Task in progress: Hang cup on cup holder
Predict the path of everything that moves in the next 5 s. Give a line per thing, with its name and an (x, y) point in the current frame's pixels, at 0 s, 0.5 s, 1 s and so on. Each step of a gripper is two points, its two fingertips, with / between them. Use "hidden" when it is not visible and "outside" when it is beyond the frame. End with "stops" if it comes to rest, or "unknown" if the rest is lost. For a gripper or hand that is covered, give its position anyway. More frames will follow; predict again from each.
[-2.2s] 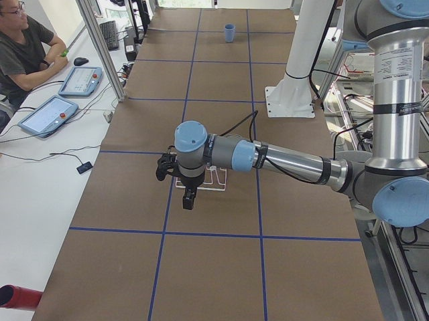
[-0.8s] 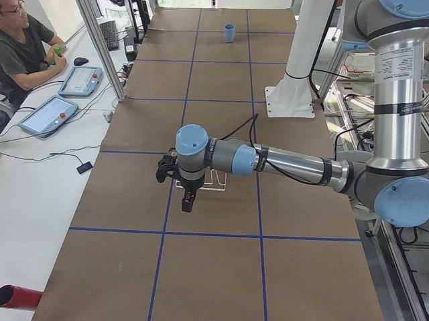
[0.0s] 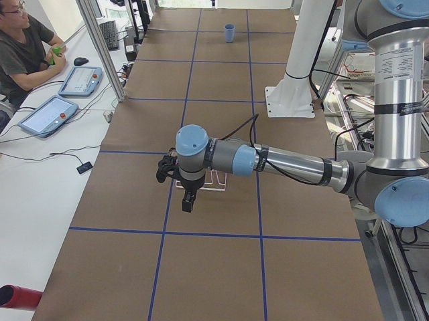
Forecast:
light blue cup: (229, 33) (229, 33) (229, 33) (229, 33) (229, 33) (229, 33) (229, 33) (229, 32) (228, 31) (224, 29) (215, 25)
robot's left gripper: (189, 209)/(196, 187) (190, 209)/(196, 187) (190, 208)/(196, 187) (190, 208)/(196, 186) (190, 208)/(196, 186) (190, 208)/(196, 186) (190, 208)/(196, 186) (190, 208)/(196, 186) (190, 208)/(196, 187) (189, 208)/(196, 186) (183, 200)/(191, 179)
robot's right gripper: (214, 9)/(213, 4) (217, 11)/(214, 7) (222, 16)/(219, 11) (226, 22)/(224, 17) (228, 25)/(225, 20) (230, 28)/(227, 23) (231, 30)/(227, 24) (231, 31)/(228, 27) (230, 31)/(229, 30) (227, 26)/(226, 26) (221, 23)/(221, 23)

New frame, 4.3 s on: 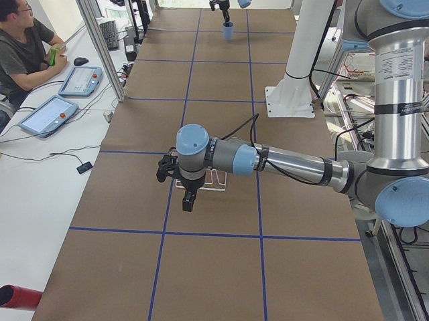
light blue cup: (228, 31) (219, 26) (209, 22) (201, 21) (194, 23) (189, 25) (193, 28) (203, 27) (214, 25) (219, 23) (221, 20)
robot's left gripper: (190, 208)/(196, 186) (187, 204)/(194, 183) (176, 189)/(186, 169) (168, 160)/(176, 142) (167, 129)/(172, 111) (175, 106)/(175, 87) (191, 87)/(187, 68) (195, 72)/(188, 54) (198, 64)/(189, 47) (202, 54)/(192, 38) (213, 42)/(203, 26)
robot's right gripper: (228, 28)/(228, 28) (224, 24)/(224, 24) (214, 21)/(214, 21) (203, 18)/(203, 18) (195, 22)/(195, 22) (194, 27)/(195, 28) (200, 32)/(200, 33) (213, 35)/(214, 36) (220, 32)/(220, 32) (223, 26)/(224, 27) (226, 26)/(226, 27)

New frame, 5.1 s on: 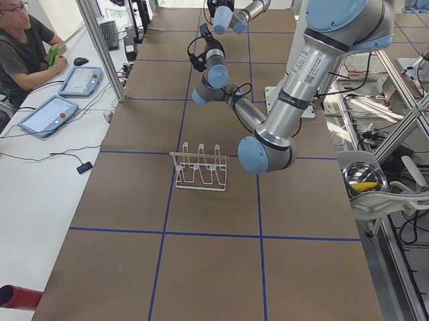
light blue cup: (222, 19) (224, 19) (226, 18) (228, 19) (229, 19) (230, 19) (229, 19) (228, 18) (219, 23) (202, 32) (193, 54)
robot's left gripper: (216, 40)/(206, 25) (222, 39)/(212, 23) (226, 37)/(216, 22) (229, 35)/(220, 20) (232, 35)/(222, 19) (233, 34)/(224, 19) (234, 32)/(226, 19) (234, 31)/(227, 19) (223, 31)/(215, 19) (206, 42)/(201, 28) (190, 62)/(187, 46)
robot's right gripper: (226, 26)/(226, 27) (227, 25)/(227, 26) (229, 25)/(230, 26) (231, 26)/(231, 27) (232, 27)/(232, 28) (233, 27)/(233, 28) (233, 27)/(233, 29) (230, 20)/(233, 32) (219, 17)/(223, 33) (205, 22)/(206, 34) (196, 25)/(195, 31)

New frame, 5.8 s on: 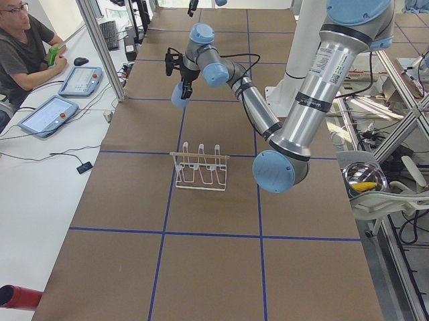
light blue cup: (181, 95) (183, 110) (185, 124) (184, 130) (183, 133) (183, 136) (183, 139) (184, 141) (184, 144) (185, 147) (186, 149)
robot's left gripper: (183, 99)/(183, 87) (190, 116)/(189, 106) (187, 126)/(187, 116) (185, 132)/(184, 122) (183, 134)/(181, 123) (182, 138)/(180, 127) (183, 140)/(181, 130) (183, 143)/(181, 132) (184, 146)/(182, 135) (184, 148)/(183, 138) (185, 149)/(183, 137)
robot's right gripper: (191, 19)/(189, 17) (194, 17)/(192, 13) (195, 16)/(193, 12) (196, 15)/(194, 11) (197, 15)/(195, 11) (197, 15)/(195, 11) stops

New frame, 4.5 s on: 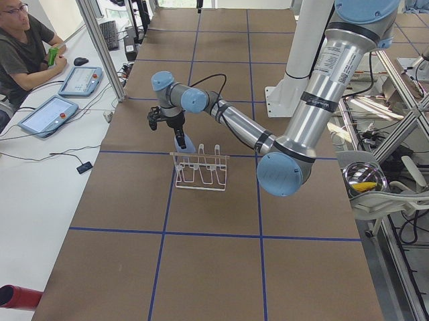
robot's left gripper: (184, 148)/(183, 138) (185, 149)/(183, 137) (186, 147)/(184, 133) (180, 144)/(182, 128) (167, 171)/(176, 153) (172, 193)/(181, 173) (176, 198)/(184, 178) (178, 204)/(186, 183) (180, 209)/(187, 188) (180, 206)/(187, 185) (182, 201)/(189, 180)
robot's right gripper: (200, 16)/(198, 11) (200, 16)/(199, 11) (200, 16)/(198, 11) (200, 15)/(199, 10) (203, 9)/(201, 3) (206, 6)/outside (209, 8)/(208, 1) (212, 8)/(210, 1) stops

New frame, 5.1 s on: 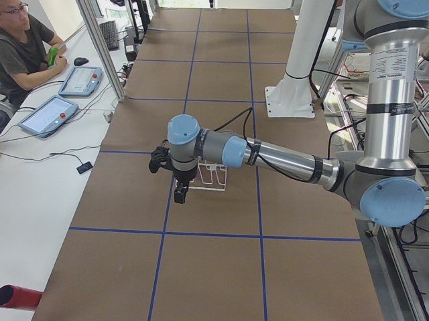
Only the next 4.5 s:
robot's left gripper: (182, 201)/(190, 180) (185, 200)/(192, 179) (186, 200)/(193, 179) (193, 204)/(199, 183) (193, 208)/(199, 186) (193, 205)/(199, 184) (196, 207)/(201, 186) stops

